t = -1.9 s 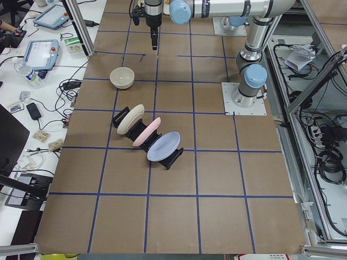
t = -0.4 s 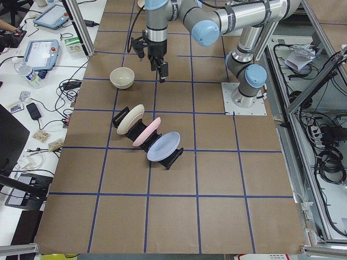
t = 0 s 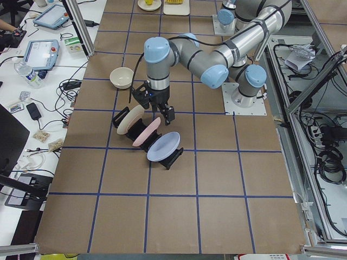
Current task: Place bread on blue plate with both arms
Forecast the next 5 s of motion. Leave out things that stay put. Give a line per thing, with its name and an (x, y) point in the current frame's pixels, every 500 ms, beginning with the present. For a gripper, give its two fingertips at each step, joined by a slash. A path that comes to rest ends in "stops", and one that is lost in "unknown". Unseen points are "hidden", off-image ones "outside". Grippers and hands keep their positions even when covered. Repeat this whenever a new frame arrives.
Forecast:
blue plate: (164, 146) (164, 146) (164, 146) (164, 146) (164, 146) (163, 145) (163, 145) (170, 141) (181, 134) (189, 125) (177, 97)
robot's left gripper: (167, 124)/(156, 112) (172, 150)/(159, 138) (172, 155)/(161, 144) (171, 157)/(165, 150) (170, 156)/(167, 153) (169, 154)/(169, 153) (170, 153)/(170, 153) (175, 154)/(175, 154) (190, 157)/(190, 157) (198, 137)/(198, 137) (180, 108)/(180, 108)
robot's right gripper: outside outside outside (173, 3)/outside (174, 7)/(174, 2) (175, 2)/(175, 1) outside outside outside outside (171, 1)/(171, 1)

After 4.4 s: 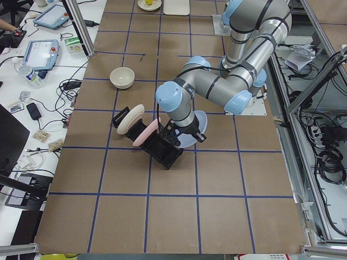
blue plate: (191, 129) (178, 100) (166, 72) (159, 57) (157, 55) stops
yellow ridged bread: hidden hidden hidden hidden hidden hidden hidden (163, 15) (162, 27) (161, 39) (160, 48)
robot's left gripper: (199, 141)/(199, 141) (183, 112)/(183, 112) (165, 81)/(165, 81) (157, 63)/(157, 63) (155, 60)/(155, 60) (157, 63)/(157, 63) (154, 65)/(154, 62) (145, 62)/(144, 50) (144, 53)/(144, 43) (148, 47)/(147, 37) (151, 46)/(150, 36)
robot's right gripper: outside (171, 1)/(171, 1) (171, 1)/(171, 1) (171, 1)/(171, 1) (171, 2)/(171, 2) (170, 3)/(170, 3) (164, 11)/(164, 11) (160, 25)/(160, 25) (160, 39)/(160, 39) (158, 50)/(158, 50) (158, 54)/(158, 53)

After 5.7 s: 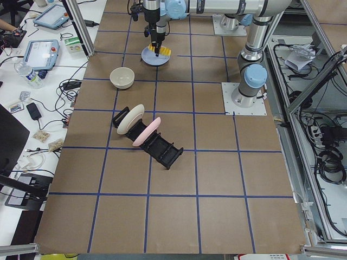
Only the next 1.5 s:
robot's right gripper: (157, 57)/(159, 52) (157, 57)/(159, 50) (154, 45)/(156, 37) (158, 16)/(160, 8)

